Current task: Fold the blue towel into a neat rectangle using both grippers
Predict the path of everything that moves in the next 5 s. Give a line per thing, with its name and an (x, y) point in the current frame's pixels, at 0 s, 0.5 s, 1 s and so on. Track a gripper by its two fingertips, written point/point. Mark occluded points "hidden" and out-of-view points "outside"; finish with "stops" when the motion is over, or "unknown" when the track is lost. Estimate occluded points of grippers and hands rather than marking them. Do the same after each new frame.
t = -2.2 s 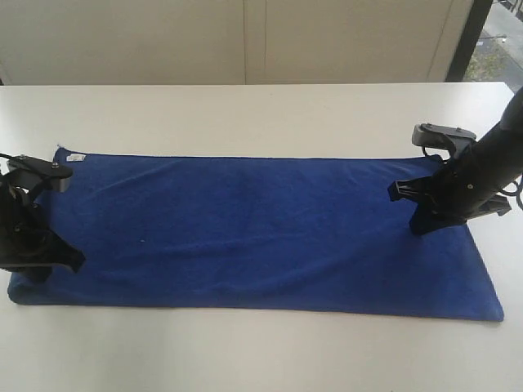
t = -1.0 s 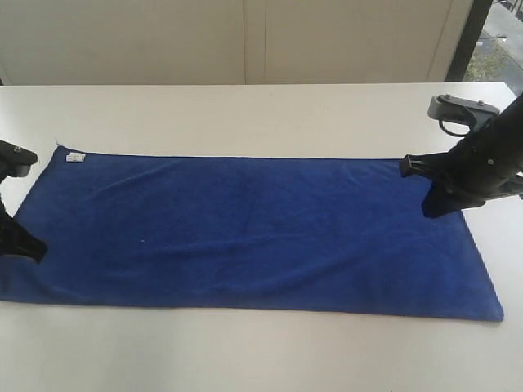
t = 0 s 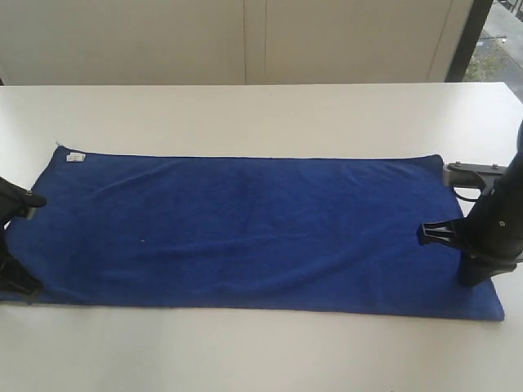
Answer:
robot's right gripper: (465, 285)/(465, 285) (467, 285)/(467, 285) (478, 283)/(478, 283) (478, 278)/(479, 278) (484, 223)/(484, 223) (510, 157)/(510, 157) outside (510, 157)/(510, 157) (485, 184)/(485, 184) (466, 210)/(469, 210) (449, 216)/(478, 217)

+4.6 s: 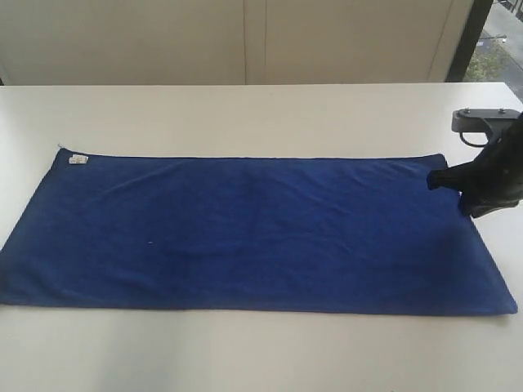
blue towel: (256, 234) (256, 234) (256, 234) (289, 235) (312, 234) (291, 229) (253, 223) (216, 227) (209, 232) (205, 232) (199, 232)
robot's right gripper: (461, 213)/(471, 213) (448, 219)/(477, 220) (450, 232)/(479, 233) (468, 234)/(470, 235) outside (520, 173)/(521, 174) (362, 84)/(363, 84) (168, 130)/(169, 129) (117, 208)/(118, 207) (119, 141)/(120, 140) (105, 187)/(106, 187)

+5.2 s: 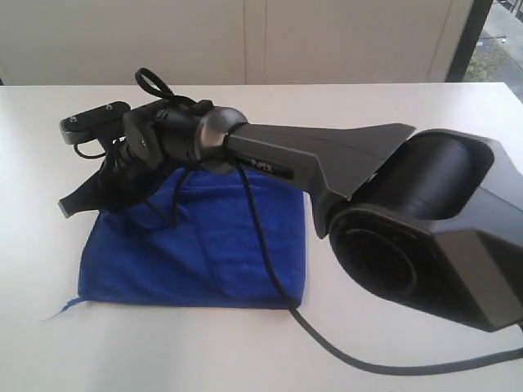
blue towel: (199, 232) (199, 232) (199, 232) (226, 221) (245, 226) (262, 241) (279, 258) (279, 258) (277, 254) (265, 236) (273, 226)
robot's right gripper: (102, 204)/(117, 198) (187, 151)/(196, 146) (269, 174)/(269, 174) (302, 173)/(303, 173) (338, 198)/(338, 198) (376, 253)/(376, 253) (357, 237)/(357, 237) (219, 241)/(219, 240) (191, 247)/(191, 247) (198, 206)/(198, 206) (214, 191)/(215, 191)

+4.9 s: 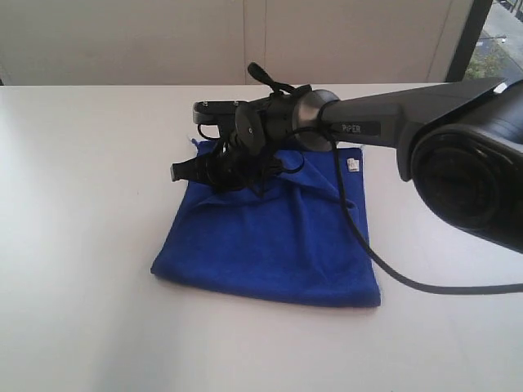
blue towel: (272, 226) (276, 225) (280, 224) (284, 223) stops
robot's left gripper: outside outside outside outside outside outside outside outside outside (5, 178)/(8, 178) (95, 203)/(98, 203)
robot's right gripper: (214, 191)/(214, 191) (235, 183)/(235, 183) (333, 236)/(333, 235) (364, 235)/(364, 235) (363, 227)/(363, 227) (362, 201)/(362, 201) (349, 200)/(349, 200) (351, 197)/(351, 197) (356, 187)/(356, 187) (313, 170)/(313, 170) (271, 160)/(272, 160)

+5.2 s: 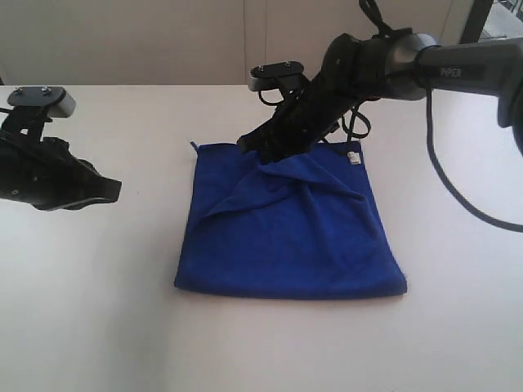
robot's left gripper: (102, 189)/(105, 189) (31, 206)/(34, 207) (52, 213)/(55, 213) (53, 210)/(56, 211) (63, 210)/(66, 210) (92, 200)/(94, 200) (92, 199)/(95, 200) (92, 199)/(95, 200) (170, 164)/(173, 165) (254, 169)/(257, 169) (271, 168)/(273, 168)
robot's right gripper: (260, 160)/(270, 157) (248, 165)/(269, 160) (244, 171)/(267, 159) (260, 165)/(261, 165) (265, 150)/(265, 150) (250, 167)/(264, 160) (252, 170)/(260, 167) (272, 154)/(272, 154) (339, 132)/(340, 132) (345, 132)/(346, 132) (363, 132)/(364, 132)

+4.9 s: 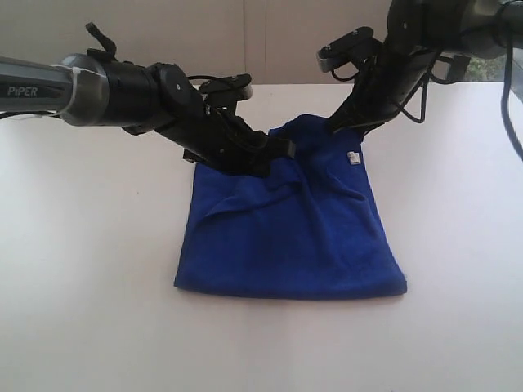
blue towel: (287, 219) (288, 220) (288, 221) (288, 221) (288, 221) (288, 221) (288, 218) (291, 213) (294, 206) (299, 221) (305, 252)
robot's left gripper: (268, 170)/(271, 170) (277, 158)/(279, 158) (264, 163)/(286, 161) (265, 178)/(290, 174) (267, 182)/(286, 178) (275, 179)/(278, 179) (251, 150)/(253, 150) (208, 138)/(210, 140) (175, 133)/(177, 135) (162, 164)/(165, 167) (136, 219)/(138, 224)
robot's right gripper: (358, 131)/(359, 131) (370, 147)/(370, 146) (369, 157)/(369, 156) (369, 159)/(369, 158) (369, 159)/(369, 158) (369, 159)/(369, 158) (379, 133)/(380, 133) (393, 96)/(393, 96) (450, 109)/(450, 108) (490, 151)/(490, 150) outside

